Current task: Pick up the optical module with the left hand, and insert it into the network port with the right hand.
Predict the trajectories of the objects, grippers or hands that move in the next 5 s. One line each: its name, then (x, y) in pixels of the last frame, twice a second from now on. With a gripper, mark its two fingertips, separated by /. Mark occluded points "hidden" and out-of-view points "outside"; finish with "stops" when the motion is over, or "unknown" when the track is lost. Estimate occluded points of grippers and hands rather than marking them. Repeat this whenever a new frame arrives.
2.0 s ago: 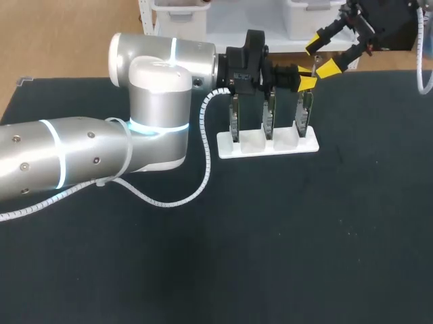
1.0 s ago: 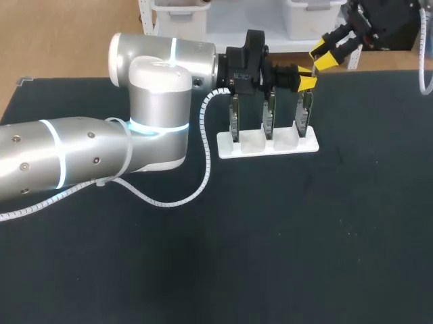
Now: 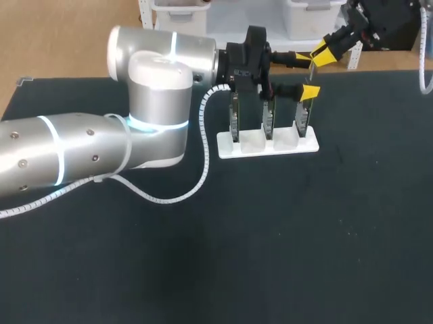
robot's left gripper: (310, 65)/(317, 90) (306, 62)/(313, 89) (298, 63)/(304, 90) (294, 65)/(301, 92) (296, 65)/(303, 91) stops

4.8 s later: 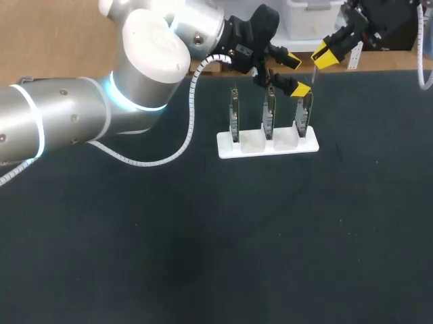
small silver optical module: (315, 72) (314, 73) (314, 75) (313, 77) (310, 78) (308, 79) (308, 80) (309, 82) (309, 84) stops
robot's right gripper: (316, 64)/(314, 61) (318, 66)/(316, 63) (315, 70)/(313, 67) (314, 71)/(312, 67) (310, 72)/(308, 69) (310, 72)/(308, 68) (309, 72)/(307, 69) (310, 75)/(308, 72) (310, 77)/(308, 74) stops

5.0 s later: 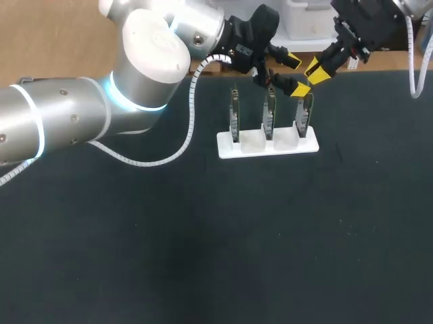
robot's right gripper: (310, 80)/(308, 77) (310, 82)/(308, 79) (314, 85)/(307, 70) (323, 84)/(314, 64) (317, 77)/(315, 71) (313, 74)/(313, 74) (308, 76)/(308, 76) (307, 79)/(307, 79) (307, 81)/(307, 81) stops

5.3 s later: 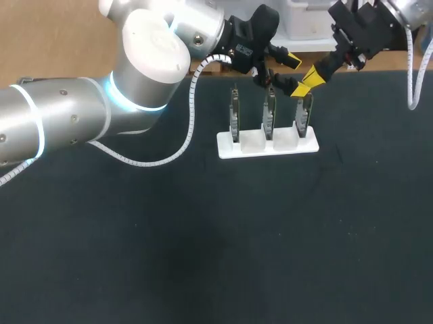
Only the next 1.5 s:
robot's left gripper: (298, 66)/(305, 91) (298, 66)/(305, 91) (297, 67)/(305, 91) (286, 56)/(297, 82)
robot's right gripper: (306, 84)/(305, 84) (305, 65)/(305, 65) (314, 60)/(314, 60) (322, 44)/(322, 44)

